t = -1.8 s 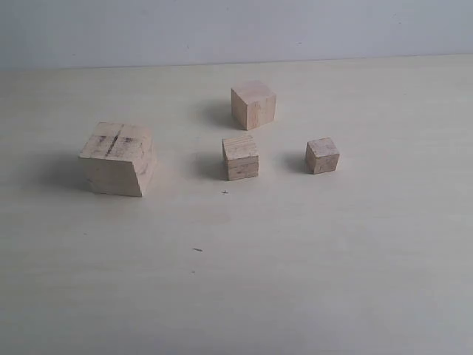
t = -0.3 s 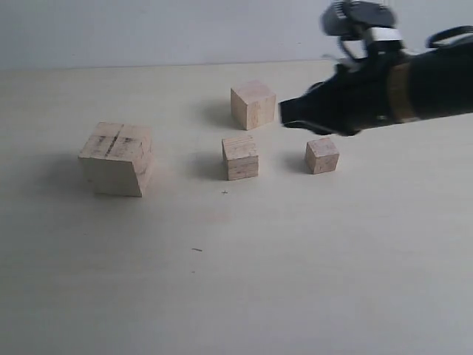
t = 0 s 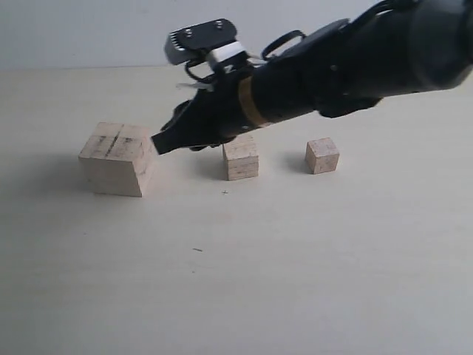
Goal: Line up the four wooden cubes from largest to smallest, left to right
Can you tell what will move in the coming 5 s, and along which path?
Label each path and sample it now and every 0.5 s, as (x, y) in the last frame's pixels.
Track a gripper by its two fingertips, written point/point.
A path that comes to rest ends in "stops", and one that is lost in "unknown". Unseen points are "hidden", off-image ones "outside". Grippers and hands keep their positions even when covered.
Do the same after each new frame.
largest wooden cube: (118, 159) (118, 159) (113, 160) (117, 166) (121, 172) (122, 175) (121, 169) (121, 176) stops
robot's right gripper: (156, 136)/(175, 126) (85, 163)/(131, 116) (104, 179)/(132, 136) (61, 115)/(88, 63) (122, 183)/(134, 140) (117, 188)/(131, 146) (122, 185)/(142, 146) (117, 191)/(134, 151) (116, 196)/(134, 151) outside outside

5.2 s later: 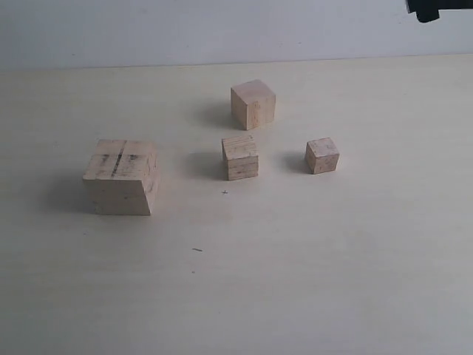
second-largest wooden cube: (253, 105) (253, 105) (253, 105) (256, 85) (243, 86) (202, 138) (180, 179) (170, 182) stops
robot's right gripper: outside (260, 80)/(305, 57) (236, 97)/(278, 73) (239, 115)/(266, 97) (235, 34)/(265, 9) (201, 153)/(212, 121) (181, 213)/(185, 177) (172, 205)/(172, 169) (171, 205)/(171, 169) (171, 205)/(173, 169) (170, 210)/(175, 160)

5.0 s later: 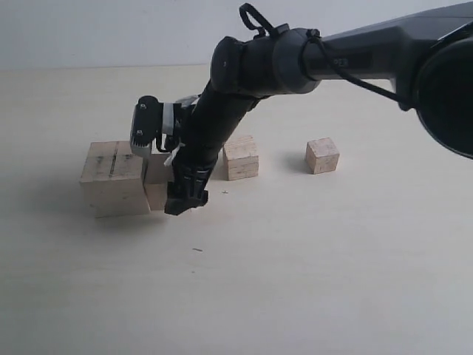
largest wooden cube: (116, 178) (116, 178) (116, 178) (116, 178) (116, 178) (116, 178) (115, 178) (111, 178) (108, 178) stops
second-largest wooden cube: (169, 181) (169, 181) (169, 181) (169, 181) (169, 181) (169, 181) (167, 181) (164, 180) (160, 179) stops
second-smallest wooden cube: (240, 158) (240, 158) (241, 158) (242, 158) (241, 158) (243, 143) (238, 130) (219, 156) (199, 182) (198, 178) (197, 177)
robot's right gripper: (170, 210)/(175, 160) (201, 103)/(207, 86) (213, 173)/(213, 173) (249, 103)/(261, 96) (220, 155)/(261, 141) (227, 167)/(256, 152) (211, 163)/(220, 135) (223, 205)/(222, 176) (202, 201)/(198, 171) (203, 199)/(197, 169) (202, 197)/(197, 167)

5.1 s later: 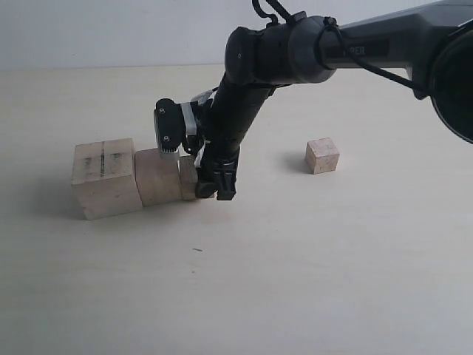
smallest wooden cube: (322, 155) (322, 155) (322, 155) (323, 154) (302, 134) (256, 130) (234, 168) (230, 172) (226, 172) stops
robot's right gripper: (202, 197)/(197, 166) (203, 131)/(205, 79) (330, 98)/(367, 80) (299, 155)/(345, 146) (311, 112)/(337, 105) (267, 157)/(266, 133) (233, 179)/(227, 153) (238, 188)/(233, 163) (228, 188)/(224, 163) (228, 188)/(225, 163) (222, 185)/(217, 142)

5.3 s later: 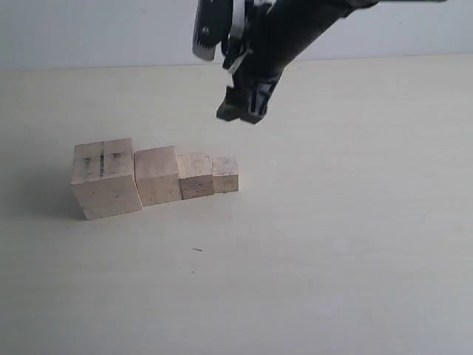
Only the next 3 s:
robot's right gripper: (225, 112)/(232, 65) outside outside outside outside stops

